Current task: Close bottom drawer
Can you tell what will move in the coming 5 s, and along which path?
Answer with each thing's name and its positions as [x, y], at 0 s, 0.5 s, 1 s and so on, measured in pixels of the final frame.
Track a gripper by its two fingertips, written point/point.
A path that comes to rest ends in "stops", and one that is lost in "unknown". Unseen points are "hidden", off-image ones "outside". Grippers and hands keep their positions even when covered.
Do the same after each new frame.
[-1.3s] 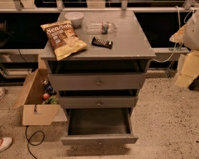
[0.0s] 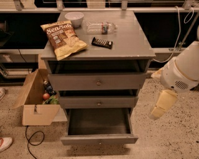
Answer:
robot gripper with yellow fingers: [152, 76]/[152, 118] [147, 89]/[147, 128] [143, 102]/[142, 138] [137, 109]/[136, 143] [135, 113]/[134, 145] [134, 118]/[135, 147] [130, 127]/[136, 153] [126, 134]/[133, 157] [122, 142]/[128, 158] [120, 149]/[122, 158] [120, 153]/[122, 155]

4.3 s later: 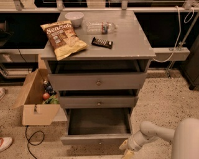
gray wooden drawer with knob: [99, 126] [99, 126] [99, 126] [99, 126] [99, 126] [99, 124] [99, 122] [99, 122] [99, 120] [99, 118] [99, 115]
robot gripper with yellow fingers: [120, 148]/[123, 158] [120, 152]/[122, 156] [119, 151]/[121, 153] [119, 147]/[120, 149] [119, 143]/[120, 145] [119, 139]/[120, 141] [118, 134]/[118, 137] [117, 134]/[118, 136] [117, 131]/[118, 133] [117, 126]/[118, 128] [116, 121]/[116, 123]

